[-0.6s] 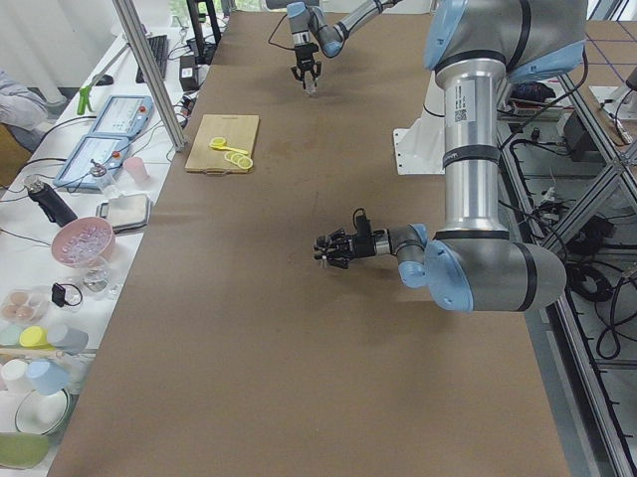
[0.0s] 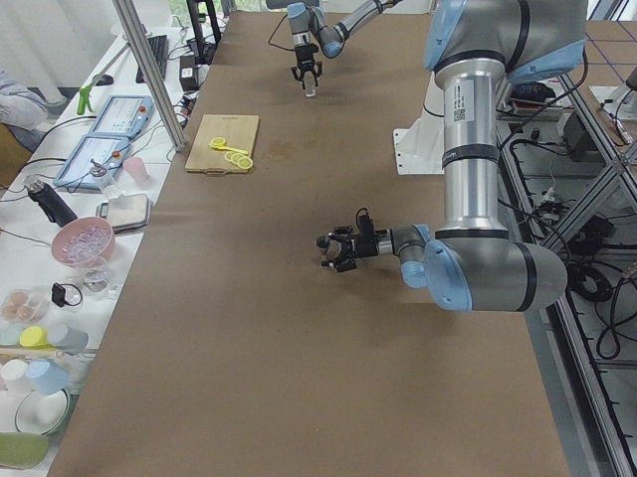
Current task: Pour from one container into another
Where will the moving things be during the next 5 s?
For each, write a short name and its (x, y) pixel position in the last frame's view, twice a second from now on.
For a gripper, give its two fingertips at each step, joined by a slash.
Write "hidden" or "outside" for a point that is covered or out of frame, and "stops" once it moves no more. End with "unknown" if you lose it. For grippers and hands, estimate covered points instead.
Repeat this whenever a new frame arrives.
robot's left gripper: (321, 263)/(321, 240) (324, 255)/(324, 232) (324, 232)/(326, 209) (318, 196)/(323, 178) (273, 187)/(286, 175) (251, 254)/(262, 234) (281, 302)/(274, 271) (308, 345)/(300, 309) (315, 368)/(307, 330) stops
robot's right gripper: (317, 89)/(307, 91) (320, 86)/(303, 90) (321, 84)/(303, 89) (312, 81)/(292, 84) (285, 71)/(266, 67) (265, 56)/(251, 48) (258, 41)/(252, 31) (266, 25)/(268, 15) (284, 17)/(288, 8) (299, 13)/(302, 5) (312, 13)/(313, 5)

